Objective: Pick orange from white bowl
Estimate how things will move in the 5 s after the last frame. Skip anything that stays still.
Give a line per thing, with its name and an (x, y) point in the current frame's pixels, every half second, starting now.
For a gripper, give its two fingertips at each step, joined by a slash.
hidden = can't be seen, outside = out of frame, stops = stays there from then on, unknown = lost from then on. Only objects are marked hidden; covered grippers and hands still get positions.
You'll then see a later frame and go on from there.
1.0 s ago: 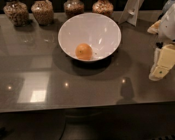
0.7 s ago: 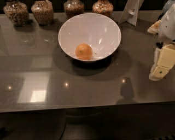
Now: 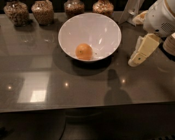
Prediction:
robot gripper: (131, 64)/(134, 21) (112, 53)/(117, 15) (95, 44)/(100, 12) (93, 46)/(99, 14) (90, 49)/(99, 22) (85, 51)/(94, 30) (82, 51)/(89, 37) (80, 53)/(85, 42) (79, 56)/(85, 45) (79, 56)/(86, 46) (80, 57)/(86, 46)

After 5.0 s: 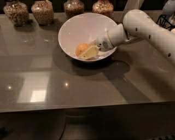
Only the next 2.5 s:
orange: (84, 52) (85, 51) (86, 50) (85, 45) (85, 42) (87, 38)
robot gripper: (80, 57)/(86, 46) (81, 57)/(87, 46) (82, 56)/(89, 45) (81, 52)/(89, 40) (81, 50)/(89, 37) (83, 47)/(91, 32)

